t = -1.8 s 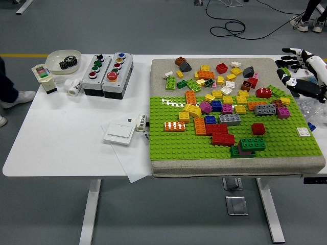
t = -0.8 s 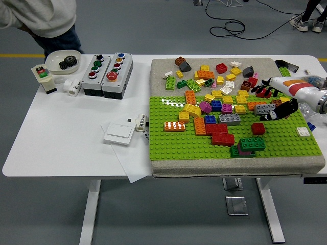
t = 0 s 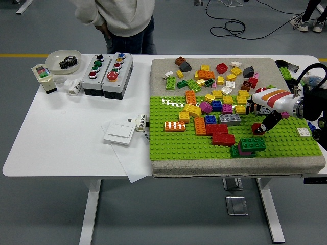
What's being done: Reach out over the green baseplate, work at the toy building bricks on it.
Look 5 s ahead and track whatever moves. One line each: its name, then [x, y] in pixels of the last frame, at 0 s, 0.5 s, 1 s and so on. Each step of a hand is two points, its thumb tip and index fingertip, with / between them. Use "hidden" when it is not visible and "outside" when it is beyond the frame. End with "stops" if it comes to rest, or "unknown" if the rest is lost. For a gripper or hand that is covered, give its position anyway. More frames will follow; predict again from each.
small red square brick: [259, 129] [259, 129] [259, 129] [259, 129] [259, 129] [259, 129] [259, 129] [258, 128] [257, 124] [253, 116] [250, 122]
white striped robot hand: [255, 132]/[247, 113] [255, 133]/[250, 116] [255, 134]/[253, 119] [254, 135]/[254, 120] [256, 135]/[257, 120] [257, 136]/[258, 122] [258, 135]/[259, 122] [256, 135]/[259, 122] [256, 131]/[258, 118] [252, 123]/[254, 110] [249, 130]/[251, 116]
human hand on the left: [107, 31]/[109, 39] [121, 29]/[123, 38] [130, 27]/[130, 35] [121, 23]/[114, 29] outside outside outside outside outside outside outside

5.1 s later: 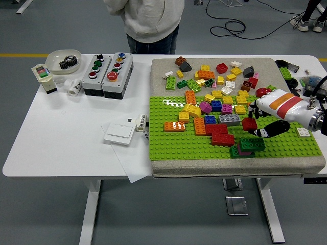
small red square brick: [249, 124] [248, 136] [248, 141] stops
white striped robot hand: [249, 132]/[250, 118] [250, 144]/[248, 129] [252, 148]/[248, 134] [254, 149]/[249, 134] [254, 149]/[248, 134] [253, 153]/[245, 133] [251, 153]/[242, 128] [246, 154]/[237, 125] [244, 159]/[238, 133] [246, 162]/[242, 139] [248, 161]/[246, 141]

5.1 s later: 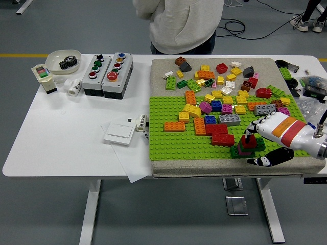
white striped robot hand: [248, 161]/[246, 141] [247, 162]/[246, 142] [246, 164]/[244, 145] [246, 166]/[245, 146] [246, 167]/[245, 149] [246, 167]/[245, 149] [246, 167]/[244, 149] [247, 160]/[246, 141] [254, 132]/[256, 115] [269, 109]/[274, 89] [281, 107]/[286, 86]

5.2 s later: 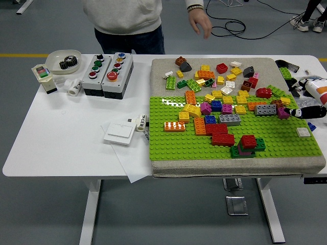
long gray brick: [265, 110] [266, 112] [269, 122] [269, 122] [269, 122] [269, 122] [270, 122] [270, 124] [271, 124] [272, 119] [268, 116]
magenta square brick: [283, 113] [283, 113] [283, 113] [283, 113] [282, 113] [283, 112] [283, 111] [284, 111] [284, 111] [284, 110] [277, 111]
white striped robot hand: [284, 109]/[289, 90] [285, 111]/[292, 92] [286, 115]/[293, 97] [285, 121]/[290, 103] [272, 125]/[276, 109] [264, 127]/[268, 113] [266, 129]/[270, 117] [267, 129]/[271, 117] [267, 129]/[272, 118] [268, 125]/[273, 114] [264, 122]/[268, 110]
human hand, with bead bracelet on the right: [198, 33]/[206, 38] [253, 108]/[258, 120] [260, 113]/[267, 122] [273, 103]/[292, 100] [273, 112]/[289, 107] [275, 109]/[291, 105] [277, 108]/[292, 104] [278, 107]/[294, 103] [278, 107]/[294, 104] [276, 106]/[293, 103] [268, 107]/[283, 107]

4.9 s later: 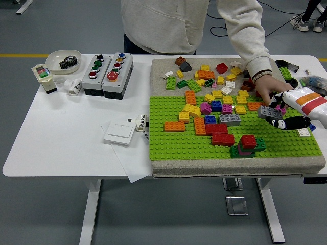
long gray brick: [270, 113] [260, 128] [253, 132] [251, 135] [249, 136] [249, 136] [251, 137] [251, 137] stops
magenta square brick: [279, 109] [265, 117] [265, 121] stops
magenta square brick: [227, 109] [227, 109] [227, 109] hidden hidden [227, 109] [227, 109] [229, 109] [241, 109] [246, 120] [246, 120]
blue square brick: [211, 120] [211, 120] [211, 120] [211, 120] [211, 119] hidden hidden hidden [282, 131] stops
white striped robot hand: [266, 119]/[270, 107] [258, 134]/[258, 120] [254, 140]/[250, 125] [252, 143]/[248, 127] [250, 144]/[247, 128] [249, 145]/[248, 129] [250, 146]/[249, 129] stops
human hand, with bead bracelet on the right: [271, 106]/[286, 106] [258, 112]/[272, 112] [252, 97]/[258, 106] [215, 111]/[220, 118] [234, 113]/[242, 119] [274, 116]/[285, 122] [254, 115]/[262, 122] [228, 102]/[232, 111] [238, 104]/[246, 111] [239, 113]/[246, 122] [223, 113]/[228, 125]

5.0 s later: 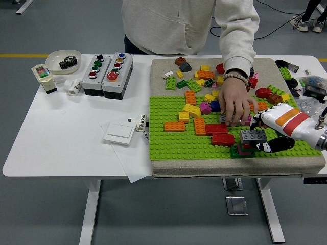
long red brick: [223, 139] [225, 141] [221, 142] [189, 129] [185, 132] stops
long red brick: [217, 130] [217, 130] [217, 130] [217, 130] [215, 128] [207, 120] [203, 119] stops
white striped robot hand: [252, 146]/[251, 129] [253, 147]/[250, 129] [253, 146]/[248, 127] [251, 146]/[241, 115] [249, 146]/[242, 112] [247, 154]/[244, 129] [247, 162]/[243, 139] [248, 165]/[245, 144] stops
human hand, with bead bracelet on the right: [223, 113]/[228, 125] [216, 135]/[217, 150] [211, 136]/[212, 148] [191, 122]/[189, 134] [212, 122]/[212, 136] [203, 114]/[203, 127] [203, 89]/[205, 94] [188, 52]/[192, 54] [159, 26]/[162, 30] [127, 22]/[130, 26] [105, 24]/[108, 28]

